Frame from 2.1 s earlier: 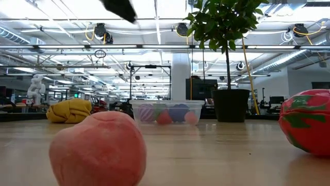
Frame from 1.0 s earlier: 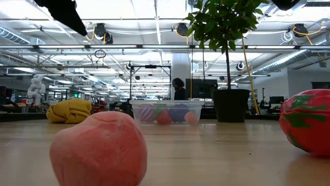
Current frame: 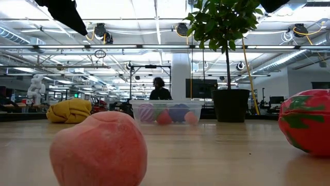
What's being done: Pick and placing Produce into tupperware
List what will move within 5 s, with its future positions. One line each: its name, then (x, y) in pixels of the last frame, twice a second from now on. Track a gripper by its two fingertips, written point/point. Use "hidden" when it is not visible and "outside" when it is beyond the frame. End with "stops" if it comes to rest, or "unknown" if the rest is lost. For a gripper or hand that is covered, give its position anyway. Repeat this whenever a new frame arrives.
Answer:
red toy strawberry: (316, 122) (316, 122) (316, 122) (316, 122) (316, 122) (316, 122) (316, 122) (316, 122) (314, 122) (309, 121) (304, 121)
robot's right gripper: outside outside/(257, 24) outside/(264, 68) outside/(264, 105) outside/(274, 136) outside/(275, 140) outside/(277, 140) outside/(275, 159) outside/(276, 159) outside/(280, 160) (313, 159)/(268, 157)

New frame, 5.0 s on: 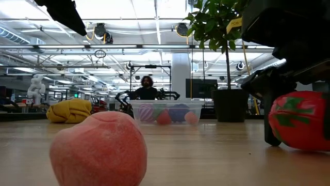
red toy strawberry: (304, 121) (279, 93) (256, 70) (228, 41) (199, 9) (179, 0) (169, 0) hidden hidden hidden (179, 5)
robot's right gripper: (313, 159)/(268, 157) (280, 122)/(240, 129) (260, 99)/(222, 110) (219, 83)/(195, 93) (189, 21)/(176, 33) outside/(158, 1) outside/(155, 4) outside outside outside (168, 15)/(172, 21)

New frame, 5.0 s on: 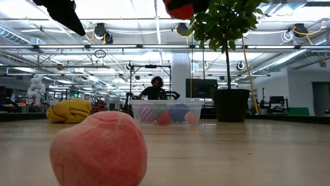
red toy strawberry: (179, 5) (174, 31) (176, 54) (180, 72) (181, 79) (182, 83) (182, 86) (183, 89) (183, 94) (181, 102) (179, 107)
robot's right gripper: (168, 15)/(172, 21) (164, 42)/(168, 45) (168, 65)/(172, 66) (173, 89)/(177, 88) (175, 94)/(180, 92) (179, 100)/(184, 98) (180, 106)/(185, 103) (176, 104)/(181, 101) (174, 103)/(180, 101) (172, 101)/(179, 100) (165, 96)/(172, 96)

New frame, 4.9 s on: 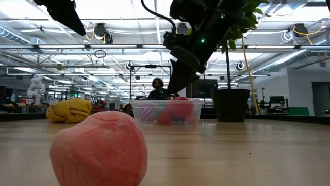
pink toy peach: (99, 154) (99, 154) (99, 154) (99, 154) (99, 154) (99, 154) (106, 153) (168, 178) stops
robot's left gripper: (86, 34)/(83, 28) (86, 33)/(84, 27) (94, 15)/outside (99, 29)/outside (90, 53)/(44, 3) (101, 79)/outside (104, 111)/outside (120, 120)/(64, 102) (98, 141)/(32, 138) (91, 138)/outside (121, 100)/(2, 77)
robot's right gripper: (169, 100)/(176, 98) (141, 64)/(143, 65) (158, 42)/(148, 45) (165, 28)/(152, 37) (176, 15)/(157, 30) (167, 16)/(153, 30) (161, 3)/(148, 22) (161, 3)/(148, 22) (166, 14)/(152, 29) (166, 16)/(153, 32) (166, 10)/(153, 25)

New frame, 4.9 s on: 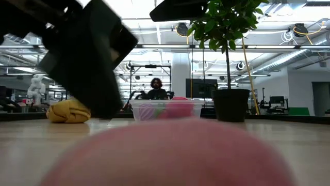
pink toy peach: (169, 178) (169, 178) (169, 178) (169, 178) (169, 178) (169, 178) (169, 178) (169, 178) (172, 178) (179, 178) (186, 177)
robot's left gripper: (107, 108)/outside (139, 116)/(58, 122) (128, 118)/outside (163, 126)/(60, 149) (165, 118)/(52, 137) (162, 119)/outside (178, 149)/outside (190, 132)/(26, 173) (191, 135)/outside (180, 137)/(34, 171) (158, 139)/(64, 158)
robot's right gripper: (167, 17)/(153, 31) outside outside outside outside outside outside stops

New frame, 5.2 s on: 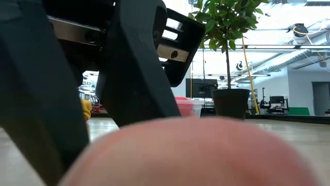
pink toy peach: (189, 177) (221, 175) (217, 176) (214, 177) (211, 178) stops
robot's left gripper: (155, 140)/(72, 156) (152, 143)/(124, 150) (154, 152)/(144, 155) (158, 114)/(148, 115) (94, 122)/(86, 123) (93, 121)/(90, 123) (114, 57)/(115, 55) (142, 6)/(146, 1) outside (177, 2)/outside (180, 1)/outside
robot's right gripper: outside outside outside outside outside outside/(211, 9) (316, 29)/(256, 57) outside/(287, 10) outside/(276, 20) outside outside

